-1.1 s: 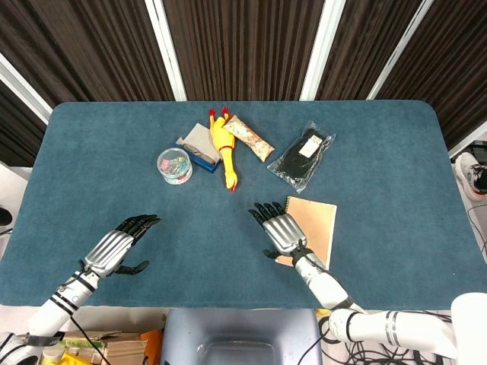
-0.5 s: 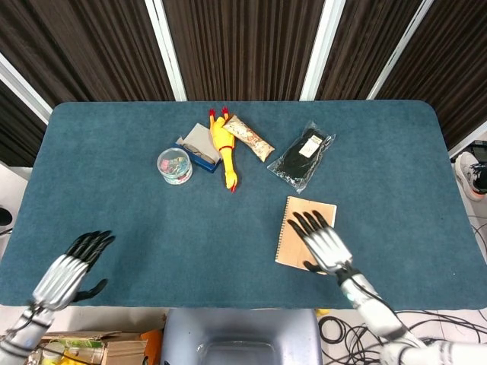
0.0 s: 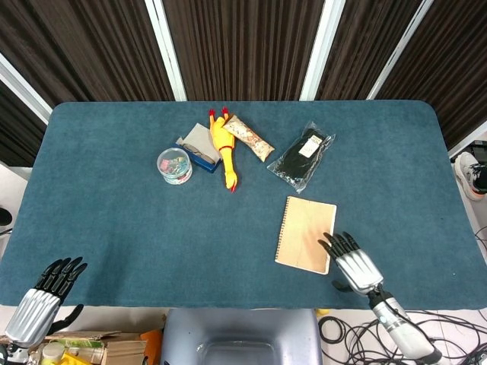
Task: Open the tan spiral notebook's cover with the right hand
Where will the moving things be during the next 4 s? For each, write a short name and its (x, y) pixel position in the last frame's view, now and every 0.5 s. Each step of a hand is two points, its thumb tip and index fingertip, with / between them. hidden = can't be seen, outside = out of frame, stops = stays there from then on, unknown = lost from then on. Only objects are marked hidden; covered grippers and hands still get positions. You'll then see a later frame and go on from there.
tan spiral notebook: (306, 234) (306, 234) (306, 234) (305, 233) (302, 227) (292, 219) (281, 216) (272, 217) (270, 217)
left robot hand: (82, 306)/(87, 265) (83, 305)/(88, 264) (82, 306)/(87, 264) (81, 306)/(86, 265) (80, 306)/(84, 264) (77, 305)/(80, 264) (69, 305)/(70, 263) (59, 304)/(56, 262) (52, 297)/(47, 257)
right robot hand: (333, 282)/(318, 240) (325, 277)/(312, 244) (323, 272)/(312, 240) (325, 268)/(315, 235) (318, 257)/(308, 226) (297, 243)/(285, 211) (270, 235)/(255, 201) (249, 236)/(229, 200) (351, 256)/(349, 213)

